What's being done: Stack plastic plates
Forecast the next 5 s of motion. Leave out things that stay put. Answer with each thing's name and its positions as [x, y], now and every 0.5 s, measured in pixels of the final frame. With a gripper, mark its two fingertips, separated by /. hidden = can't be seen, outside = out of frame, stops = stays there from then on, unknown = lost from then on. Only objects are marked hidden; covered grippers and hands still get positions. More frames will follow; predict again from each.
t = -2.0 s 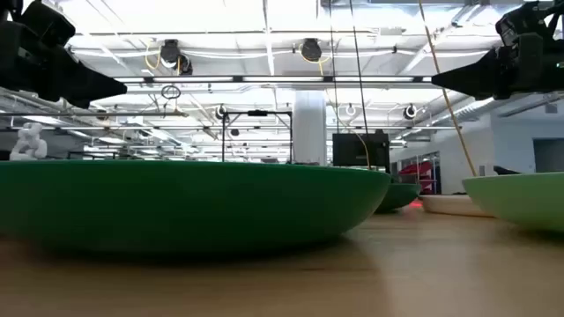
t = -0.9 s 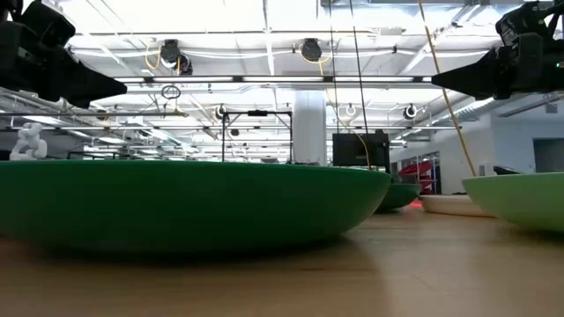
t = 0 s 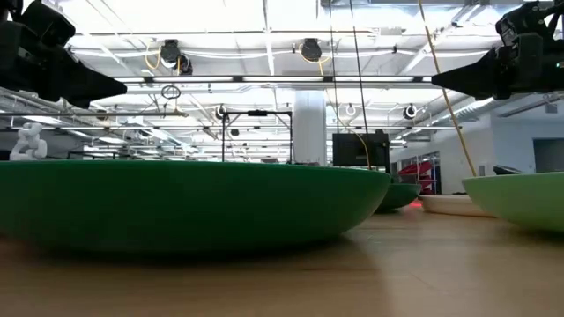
robot's left gripper: [125, 89]/[122, 86] [125, 89]/[122, 86] [127, 80]/[123, 81] [124, 22]/[119, 15] [122, 11]/[117, 2] outside outside outside outside stops
robot's right gripper: [433, 88]/[433, 88] [433, 88]/[433, 88] [434, 86]/[434, 86] [426, 72]/[426, 72] [408, 38]/[408, 38] [398, 61]/[398, 61] [426, 79]/[426, 79] [435, 128]/[435, 128] [397, 110]/[397, 110] [396, 111]/[393, 114] [477, 139]/[447, 147]

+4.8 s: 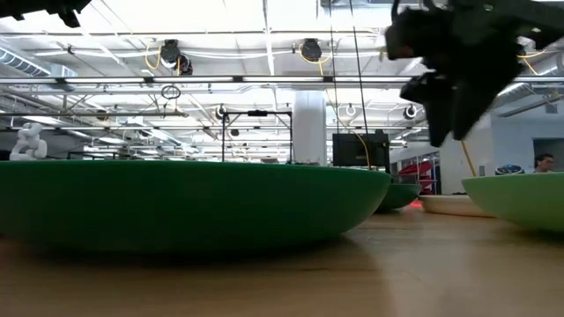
light green plate: [527, 202] [527, 202] [525, 202] [522, 202] [516, 203] [462, 154] [396, 92] [344, 51] [344, 95] [344, 138] [344, 168]
robot's right gripper: [460, 137]/[439, 144] [482, 151]/[451, 156] [485, 185]/[453, 184] [483, 199]/[463, 198] [494, 198]/[492, 198] [496, 147]/[496, 147] [422, 86]/[422, 86] [357, 90]/[358, 91] [358, 114]/[358, 114] [398, 143]/[399, 143] [400, 164]/[400, 164]

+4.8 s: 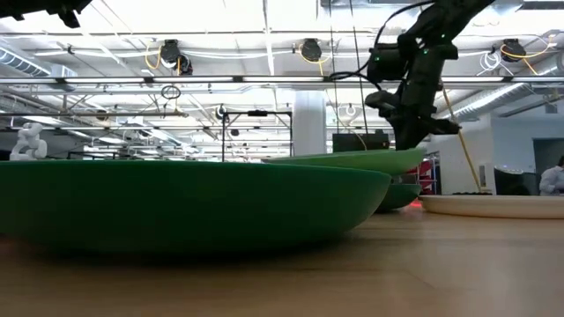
light green plate: [345, 165] [344, 173] [343, 181] [342, 188] stops
robot's right gripper: [400, 158]/[400, 158] [397, 168]/[398, 168] [389, 164]/[395, 166] [347, 120]/[353, 126] [307, 105]/[311, 110] [275, 154]/[276, 154] [278, 170]/[278, 170] [266, 112]/[267, 112] [261, 37]/[261, 37] [380, 94]/[380, 94] [355, 117]/[375, 127]

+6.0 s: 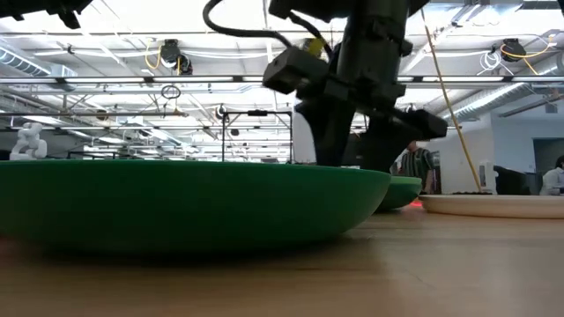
dark green plate: [180, 206] [178, 206] [176, 207] [201, 168] [233, 127] [263, 119] [292, 112] [318, 111] [331, 135] [345, 160] [349, 166]
robot's right gripper: [330, 189]/[364, 197] [329, 199]/[355, 206] [339, 202]/[346, 203] [346, 187]/[347, 187] [372, 133]/[373, 134] [388, 101]/[389, 102] [366, 87]/[366, 87] [363, 103]/[363, 103] [371, 116]/[372, 116] [388, 153]/[388, 153] [392, 158]/[393, 158]

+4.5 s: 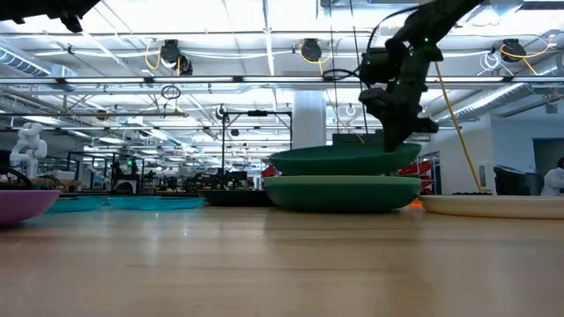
dark green plate: [345, 160] [349, 166] [348, 169] [345, 173] [341, 177] stops
robot's right gripper: [388, 153]/[388, 153] [392, 158]/[393, 158] [392, 158]/[394, 159] [388, 157]/[396, 160] [352, 144]/[360, 149] [334, 135]/[341, 139] [316, 119]/[323, 124] [309, 106]/[317, 111] [300, 94]/[307, 99] [286, 76]/[293, 81] [284, 71]/[291, 76]

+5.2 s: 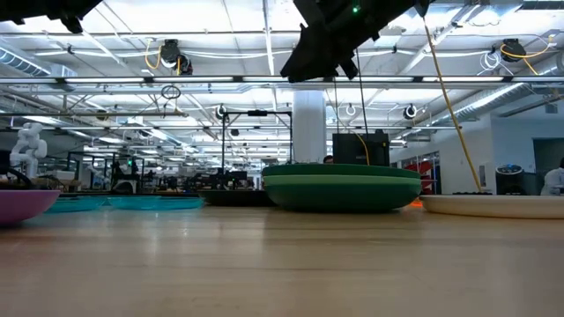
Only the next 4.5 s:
robot's left gripper: outside outside [141, 5]/[142, 2] [147, 32]/[149, 31] [147, 41]/[150, 41] [147, 47]/[150, 47] stops
robot's right gripper: [284, 76]/[290, 82] [305, 108]/[311, 109] [302, 99]/[309, 101] [275, 103]/[282, 106] [273, 137]/[281, 139] [284, 162]/[294, 165] [286, 188]/[301, 191] [281, 187]/[294, 190] [274, 182]/[288, 185] [272, 197]/[285, 199]

